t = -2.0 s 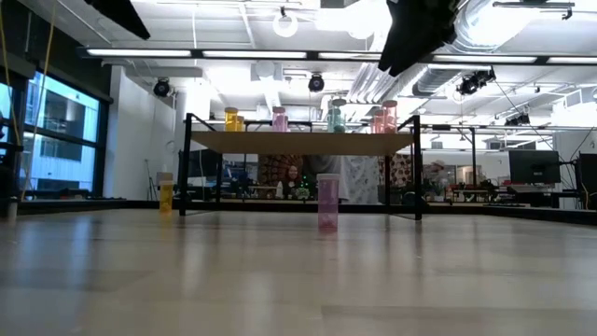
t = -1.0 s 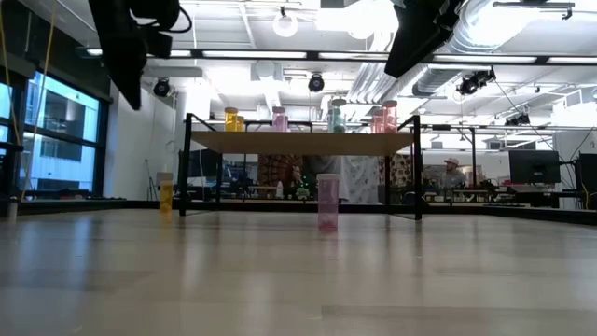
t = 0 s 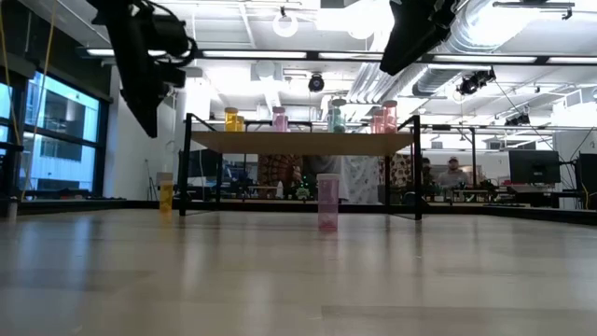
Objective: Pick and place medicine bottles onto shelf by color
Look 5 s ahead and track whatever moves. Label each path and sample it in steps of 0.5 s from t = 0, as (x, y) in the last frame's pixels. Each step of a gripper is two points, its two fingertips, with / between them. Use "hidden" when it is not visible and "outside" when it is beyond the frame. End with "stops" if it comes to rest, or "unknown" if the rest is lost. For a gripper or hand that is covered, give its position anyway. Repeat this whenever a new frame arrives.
robot's left gripper: (149, 133)/(152, 135) (151, 134)/(155, 136) (135, 112)/(137, 105) (139, 141)/(145, 138) (157, 147)/(169, 148) (164, 160)/(175, 162) (155, 130)/(168, 132) (131, 97)/(141, 93) (79, 69)/(70, 43) (9, 32)/outside outside

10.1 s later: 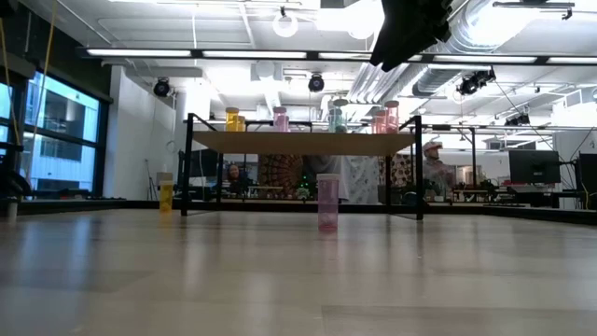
robot's left gripper: outside (10, 21)/outside (101, 61)/(103, 57) (107, 74)/(116, 75) (102, 128)/(114, 129) (118, 147)/(132, 147) (151, 156)/(160, 155) (170, 138)/(168, 143) (163, 154)/(162, 161) stops

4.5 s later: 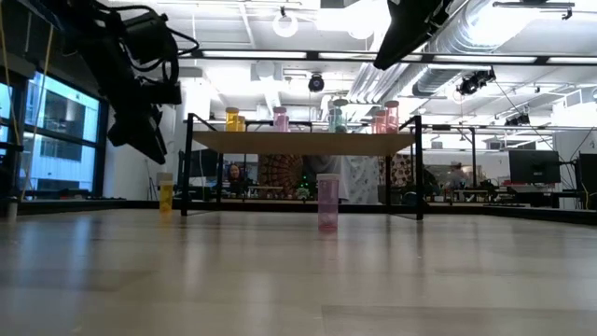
wooden shelf with black metal frame: (302, 164) (302, 164) (302, 164) (302, 164) (302, 164) (302, 164) (302, 164) (302, 164) (304, 164) (309, 164) (317, 164)
robot's left gripper: (164, 153)/(163, 161) (162, 154)/(165, 159) (167, 158)/(170, 163) (166, 158)/(169, 163) (150, 164)/(153, 168) (163, 148)/(166, 151) (169, 139)/(174, 138) (175, 137)/(183, 136) (183, 144)/(192, 143) (192, 140)/(202, 139) (196, 140)/(206, 140)

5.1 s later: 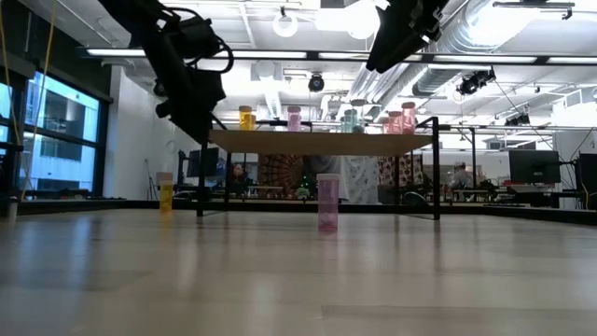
robot's left gripper: (200, 140)/(210, 140) (200, 141)/(210, 142) (182, 126)/(191, 126) (155, 144)/(167, 144) (157, 161)/(172, 160) (155, 171)/(172, 171) (156, 177)/(174, 176) (154, 181)/(173, 181) (156, 196)/(175, 197) (157, 197)/(166, 198) (160, 198)/(168, 199)

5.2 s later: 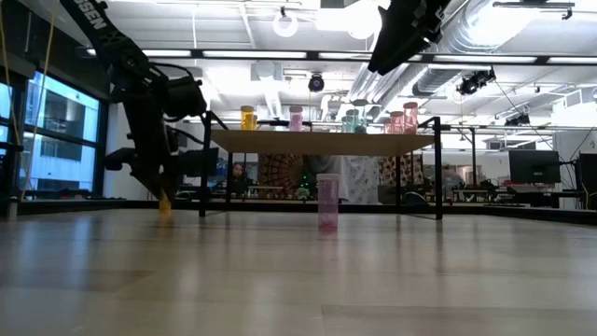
yellow pill bottle: (165, 195) (159, 179) (153, 153) (158, 122) (177, 84) (211, 54) (233, 65) (238, 87) (243, 102) (243, 105) (246, 114)
robot's left gripper: (162, 197)/(170, 198) (156, 179)/(164, 178) (151, 157)/(158, 156) (154, 130)/(161, 128) (173, 88)/(179, 85) (209, 57)/(213, 53) (234, 70)/(235, 68) (239, 90)/(240, 88) (243, 106)/(245, 104) (242, 109)/(245, 106) (244, 119)/(247, 117)

